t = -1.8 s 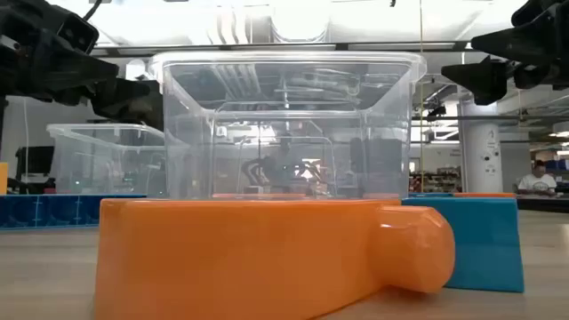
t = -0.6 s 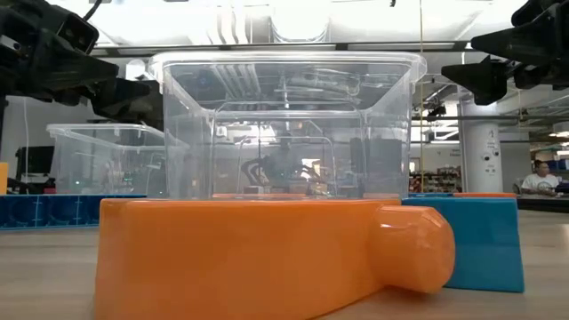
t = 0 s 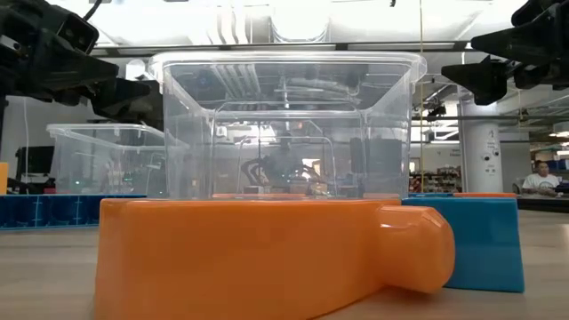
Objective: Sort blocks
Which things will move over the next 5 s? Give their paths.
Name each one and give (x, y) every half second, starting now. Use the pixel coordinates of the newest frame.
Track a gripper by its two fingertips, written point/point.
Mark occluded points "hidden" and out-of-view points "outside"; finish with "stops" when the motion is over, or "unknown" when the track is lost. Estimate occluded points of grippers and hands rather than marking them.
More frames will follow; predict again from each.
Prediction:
left gripper: (118, 69)/(151, 89) (118, 69)/(151, 89) (137, 52)/(153, 72) (157, 34)/(155, 55) (182, 19)/(172, 43) (216, 9)/(211, 36) (243, 8)/(240, 36) (234, 38)/(224, 61) (223, 54)/(210, 75) stops
right gripper: (470, 43)/(441, 70) (466, 0)/(437, 23) (430, 19)/(426, 35) (393, 39)/(415, 47) (365, 61)/(401, 64) (347, 85)/(384, 87) (335, 112)/(373, 113) (342, 136)/(381, 136) (344, 144)/(383, 144) (346, 160)/(385, 160) (350, 173)/(390, 173)

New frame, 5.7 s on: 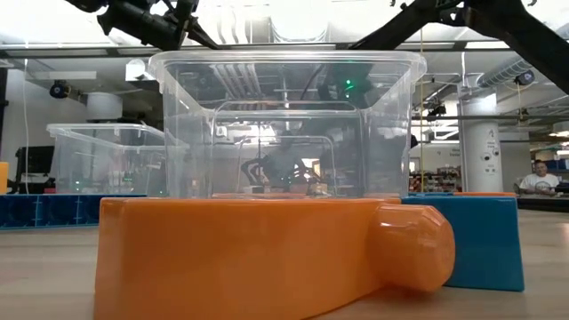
orange block: (380, 203) (379, 203) (376, 203) (359, 158) (335, 82) (309, 37) (281, 114) (253, 190) (247, 205) stops
left gripper: (227, 54)/(211, 76) (227, 54)/(211, 76) (227, 54)/(211, 76) (226, 51)/(211, 73) (226, 45)/(212, 69) (225, 39)/(214, 64) (224, 28)/(216, 55) (222, 17)/(219, 45) (212, 12)/(209, 43) outside outside
right gripper: (356, 191)/(397, 191) (361, 198)/(391, 198) (364, 201)/(387, 201) (348, 156)/(371, 159) (322, 81)/(345, 88) (301, 22)/(323, 32) (301, 29)/(318, 34) (301, 36)/(314, 35) (310, 45)/(318, 48) (312, 50)/(320, 53) (312, 50)/(320, 53)

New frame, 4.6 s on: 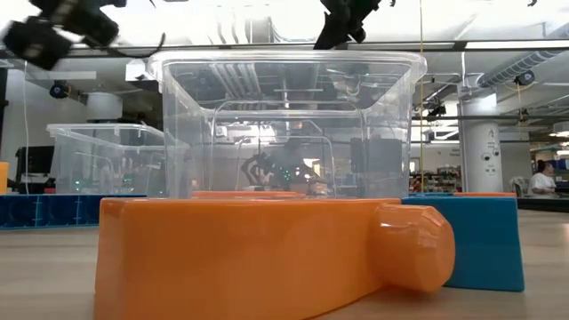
yellow block: (2, 180) (2, 180) (2, 180) (2, 180) (1, 180) (0, 179) hidden (50, 39) (130, 84) (144, 112) (141, 143)
left gripper: outside outside outside (0, 156)/(0, 146) (0, 193)/(0, 181) (0, 196)/(0, 190) (0, 164)/(0, 160) (65, 34)/(36, 41) (144, 84)/(115, 76) (158, 113)/(130, 108) (158, 131)/(126, 125)
right gripper: (312, 51)/(320, 53) (312, 50)/(320, 52) (311, 49)/(319, 51) (311, 48)/(319, 50) (309, 46)/(317, 50) (309, 46)/(316, 49) (308, 44)/(314, 48) stops

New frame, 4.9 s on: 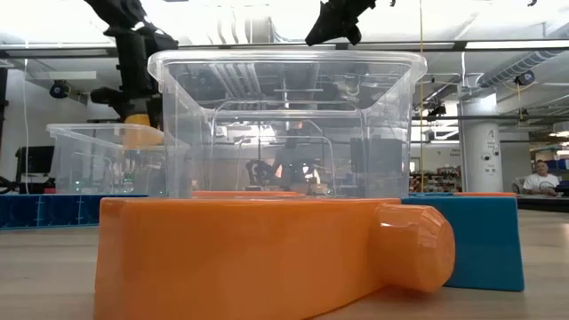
yellow block: (141, 132) (140, 187) (144, 188) stops
left gripper: (156, 131)/(127, 125) (165, 131)/(124, 125) (167, 123)/(132, 121) (168, 119)/(135, 118) (168, 118)/(135, 116) (170, 104)/(139, 104) (174, 82)/(147, 85) (179, 60)/(154, 65) (180, 50)/(157, 58) stops
right gripper: (305, 42)/(311, 46) (306, 43)/(312, 47) (315, 35)/(321, 38) (333, 12)/(339, 15) (333, 11)/(339, 14) (336, 38)/(349, 41) (352, 73)/(374, 76) (367, 109)/(400, 111) (375, 140)/(414, 141) (376, 161)/(417, 162) (375, 171)/(415, 172)

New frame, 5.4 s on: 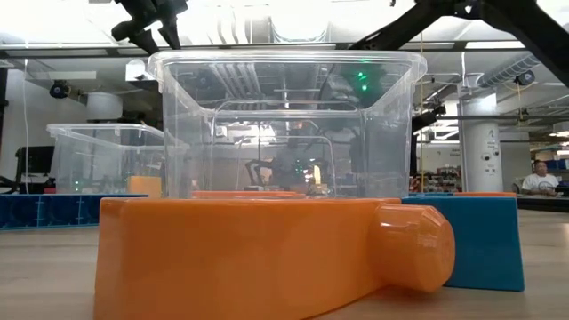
left gripper: (181, 51)/(161, 57) (181, 51)/(161, 57) (185, 49)/(167, 55) (185, 49)/(167, 55) (185, 49)/(167, 55) (198, 41)/(183, 51) (211, 33)/(198, 47) stops
right gripper: (373, 180)/(413, 180) (372, 180)/(410, 180) (377, 190)/(416, 190) (378, 195)/(415, 195) (374, 180)/(413, 180) (367, 143)/(405, 144) (360, 105)/(396, 108) (375, 142)/(413, 144) (369, 158)/(405, 159) (367, 169)/(405, 170) (370, 179)/(408, 180)

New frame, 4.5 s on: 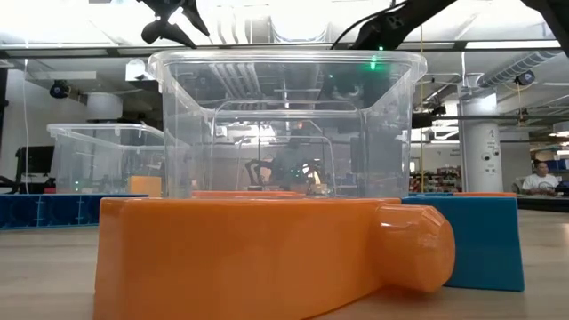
right gripper: (367, 169)/(405, 170) (370, 179)/(408, 180) (374, 189)/(411, 189) (376, 196)/(409, 196) (374, 174)/(398, 175) (366, 135)/(397, 136) (355, 119)/(390, 121) (351, 146)/(387, 147) (348, 170)/(383, 171) (345, 189)/(380, 189) (345, 197)/(377, 197)

